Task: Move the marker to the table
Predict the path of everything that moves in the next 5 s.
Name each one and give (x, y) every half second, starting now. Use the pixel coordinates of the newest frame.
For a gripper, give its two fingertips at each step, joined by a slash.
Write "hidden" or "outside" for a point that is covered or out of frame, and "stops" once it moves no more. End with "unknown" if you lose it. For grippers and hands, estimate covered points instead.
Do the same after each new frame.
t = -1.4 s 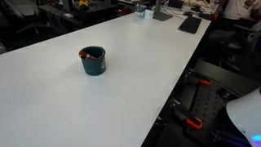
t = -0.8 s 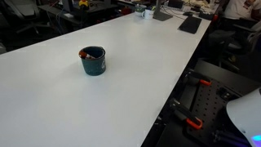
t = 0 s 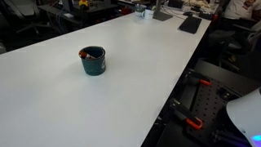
gripper: (106, 2)/(69, 8) (106, 2)/(69, 8) (106, 2)/(69, 8) (106, 2)/(69, 8) (106, 2)/(69, 8) (106, 2)/(69, 8) (106, 2)/(69, 8) (107, 7)/(74, 13) (100, 10)/(70, 13) (93, 16)/(65, 20) (94, 20)/(67, 23)

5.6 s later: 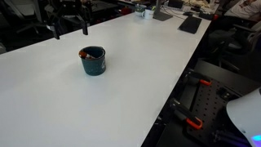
gripper: (84, 34)/(59, 38) (82, 36)/(56, 40) (87, 43)/(63, 48) (91, 47)/(69, 52) (90, 51)/(73, 56) (91, 51)/(72, 55) (93, 48)/(71, 53) (92, 51)/(76, 55) (88, 53)/(80, 55) (84, 51)/(80, 51) (82, 50)/(80, 51)

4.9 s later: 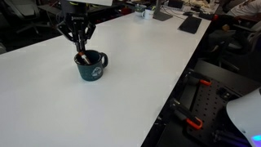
brown-capped marker: (87, 62) (87, 61) (88, 60) (88, 59) (87, 59) (87, 59) (89, 60) (94, 59) stops
dark green mug: (91, 65) (90, 65) (91, 64) (93, 62) (96, 62) stops
gripper: (83, 50)/(80, 51) (86, 51)/(78, 53) (94, 53)/(75, 57) (92, 56)/(78, 60) (87, 57)/(80, 58) (87, 57)/(80, 58) (87, 55)/(80, 56) (84, 47)/(77, 48) (89, 48)/(76, 49) (98, 45)/(77, 47) (99, 46)/(78, 49)

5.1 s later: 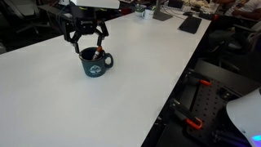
gripper: (99, 49)/(79, 53) (101, 52)/(82, 58) (100, 50)/(80, 54) (100, 37)/(79, 39) (105, 40)/(84, 41) (109, 47)/(90, 48) (109, 49)/(92, 50) (105, 52)/(98, 53) (110, 51)/(93, 52) (111, 46)/(93, 48) (108, 47)/(96, 48)

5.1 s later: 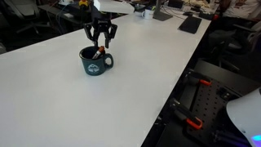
gripper: (107, 47)/(97, 49) (107, 47)/(96, 48) (107, 46)/(88, 47) (104, 48)/(84, 48) (106, 50)/(86, 49) (109, 52)/(90, 52) (111, 51)/(92, 50) (113, 49)/(94, 50) (113, 50)/(95, 51) (112, 48)/(94, 48) (111, 45)/(93, 45)

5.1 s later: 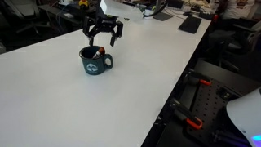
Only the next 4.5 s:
brown-capped marker: (95, 56) (95, 56) (95, 56) (95, 56) (95, 56) (95, 56) (95, 53) (94, 38) (93, 22) (98, 19)
gripper: (111, 45)/(92, 45) (111, 44)/(92, 45) (109, 47)/(94, 47) (108, 47)/(96, 48) (104, 47)/(100, 47) (104, 47)/(100, 47) (103, 45)/(100, 45) (102, 32)/(98, 31) (102, 10)/(98, 8) (106, 6)/(102, 4)

